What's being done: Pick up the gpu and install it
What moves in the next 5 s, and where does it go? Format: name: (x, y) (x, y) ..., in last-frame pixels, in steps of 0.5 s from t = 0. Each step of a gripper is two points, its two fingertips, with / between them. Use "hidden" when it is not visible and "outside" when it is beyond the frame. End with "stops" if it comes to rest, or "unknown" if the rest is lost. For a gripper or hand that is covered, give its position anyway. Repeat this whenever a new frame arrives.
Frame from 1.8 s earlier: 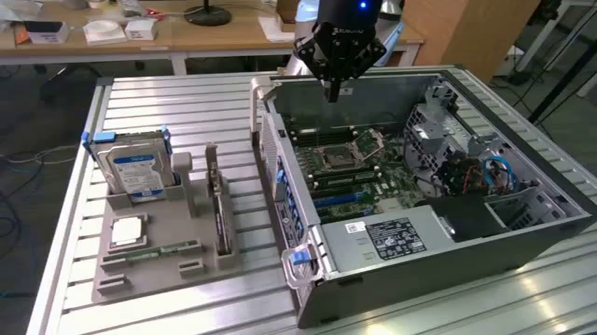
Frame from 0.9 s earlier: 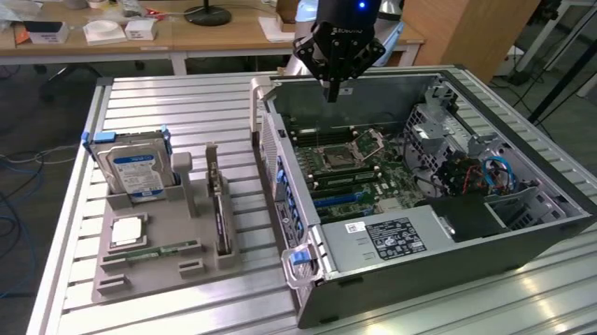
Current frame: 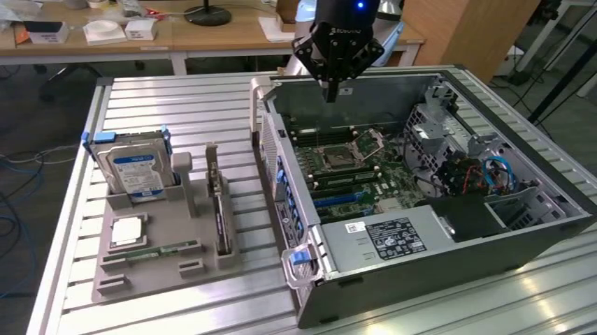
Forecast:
gripper: (328, 99)/(327, 99) (325, 99)/(325, 99) (322, 100)/(322, 100) (319, 100)/(319, 100) (316, 100)/(316, 100) (315, 101)/(314, 101) (312, 101)/(312, 101) (309, 101)/(309, 101) (307, 102)/(306, 102) (304, 102)/(304, 102) (302, 102)/(301, 102)

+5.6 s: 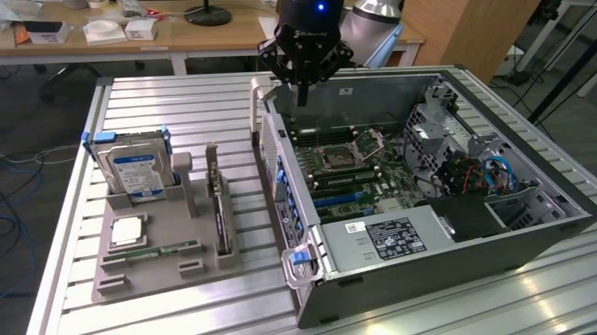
gripper: (299, 103)/(299, 103) (297, 103)/(297, 103) (295, 103)/(294, 103) (293, 104)/(292, 104) (291, 104)/(291, 104) (289, 104)/(288, 104) (287, 104)/(287, 104) (285, 104)/(285, 104) (283, 105)/(283, 105) stops

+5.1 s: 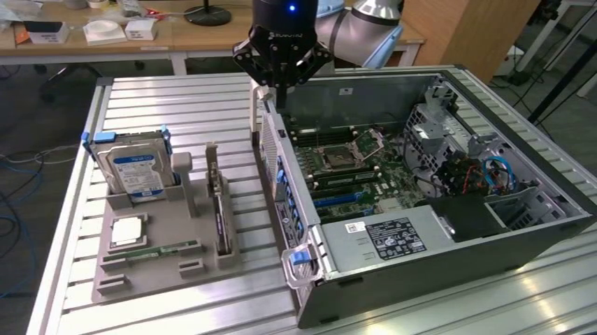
gripper: (278, 105)/(278, 105) (276, 106)/(276, 106) (274, 106)/(273, 106) (271, 106)/(271, 106) (269, 106)/(269, 106) (267, 107)/(266, 107) (265, 107)/(264, 107) (262, 107)/(262, 107) (260, 107)/(260, 107) stops

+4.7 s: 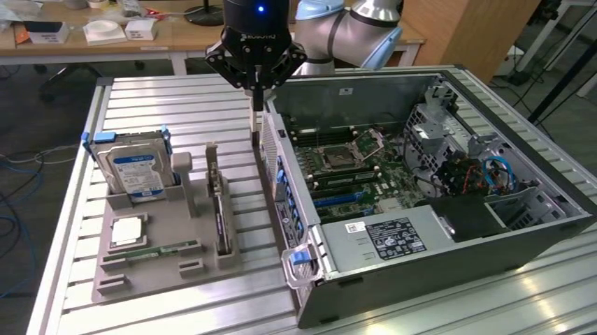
gripper: (257, 108)/(257, 108) (255, 108)/(254, 108) (253, 108)/(252, 108) (251, 108)/(250, 108) (249, 109)/(248, 109) (247, 109)/(246, 109) (244, 109)/(244, 109) (242, 109)/(242, 109) (240, 110)/(240, 110) stops

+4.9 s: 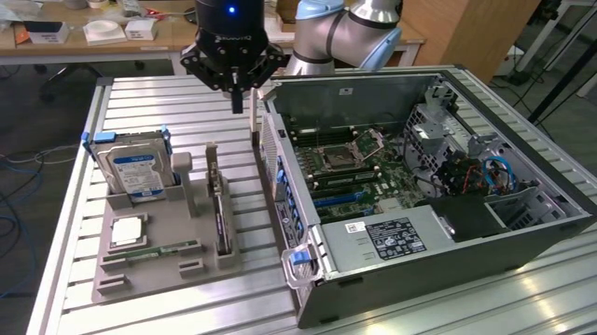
gripper: (237, 110)/(237, 110) (235, 110)/(235, 110) (233, 110)/(233, 110) (232, 110)/(231, 110) (230, 111)/(229, 111) (228, 111)/(228, 111) (226, 111)/(226, 111) (224, 111)/(224, 111) (223, 111)/(222, 111) stops

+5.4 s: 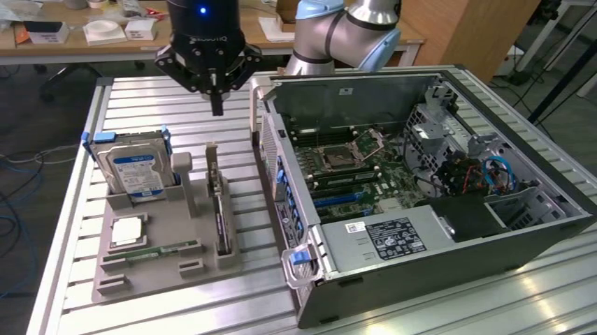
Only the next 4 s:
gripper: (218, 112)/(217, 112) (215, 112)/(215, 112) (213, 112)/(213, 112) (211, 113)/(211, 113) (209, 113)/(208, 113) (207, 113)/(207, 113) (205, 113)/(205, 113) stops

